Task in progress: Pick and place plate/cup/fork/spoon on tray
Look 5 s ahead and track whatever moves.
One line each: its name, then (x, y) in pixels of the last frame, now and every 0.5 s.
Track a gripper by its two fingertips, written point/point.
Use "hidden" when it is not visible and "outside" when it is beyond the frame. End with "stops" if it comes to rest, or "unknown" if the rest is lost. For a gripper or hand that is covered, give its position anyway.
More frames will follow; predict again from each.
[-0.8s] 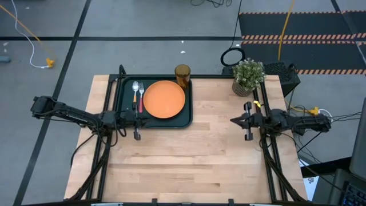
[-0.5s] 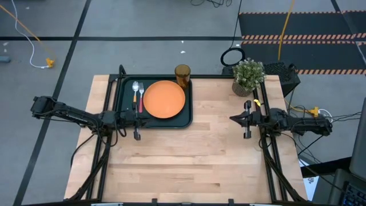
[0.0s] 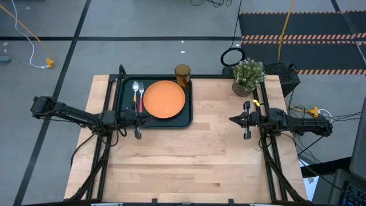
robot's left gripper: (154, 117)/(154, 117) (154, 115)/(154, 115) (153, 114)/(153, 114) (149, 115)/(149, 116) (142, 115)/(142, 115) (143, 118)/(143, 118) stops

